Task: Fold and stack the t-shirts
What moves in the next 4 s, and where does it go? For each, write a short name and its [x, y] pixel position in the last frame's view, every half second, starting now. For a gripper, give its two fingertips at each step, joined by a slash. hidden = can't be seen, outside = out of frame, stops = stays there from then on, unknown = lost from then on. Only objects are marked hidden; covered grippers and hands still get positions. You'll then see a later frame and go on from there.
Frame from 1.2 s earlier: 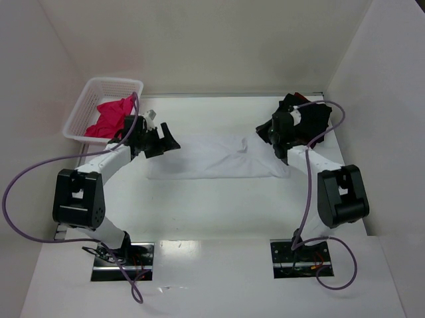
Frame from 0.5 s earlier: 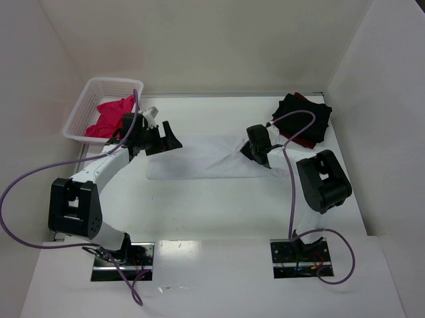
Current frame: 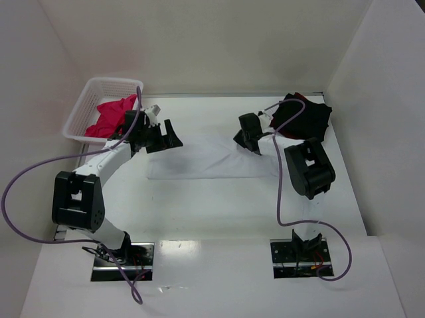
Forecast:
white t-shirt: [218, 157] [218, 157] [218, 157] [218, 158] [221, 165] [219, 176] [217, 179] [215, 179] [214, 175]
robot's left gripper: [165, 148]/[182, 144] [162, 122]/[179, 130] [174, 138]/[184, 154] [179, 146]/[187, 162] [181, 162]/[191, 176] [190, 180]/[205, 194] [189, 190]/[208, 197] [191, 195]/[210, 200] [198, 199]/[216, 204]
robot's right gripper: [238, 139]/[238, 139] [239, 121]/[253, 131] [260, 109]/[275, 122] [260, 117]/[275, 130] [259, 127]/[274, 140] [251, 154]/[266, 166] [250, 154]/[267, 166] [238, 140]/[254, 151] [218, 128]/[235, 137]

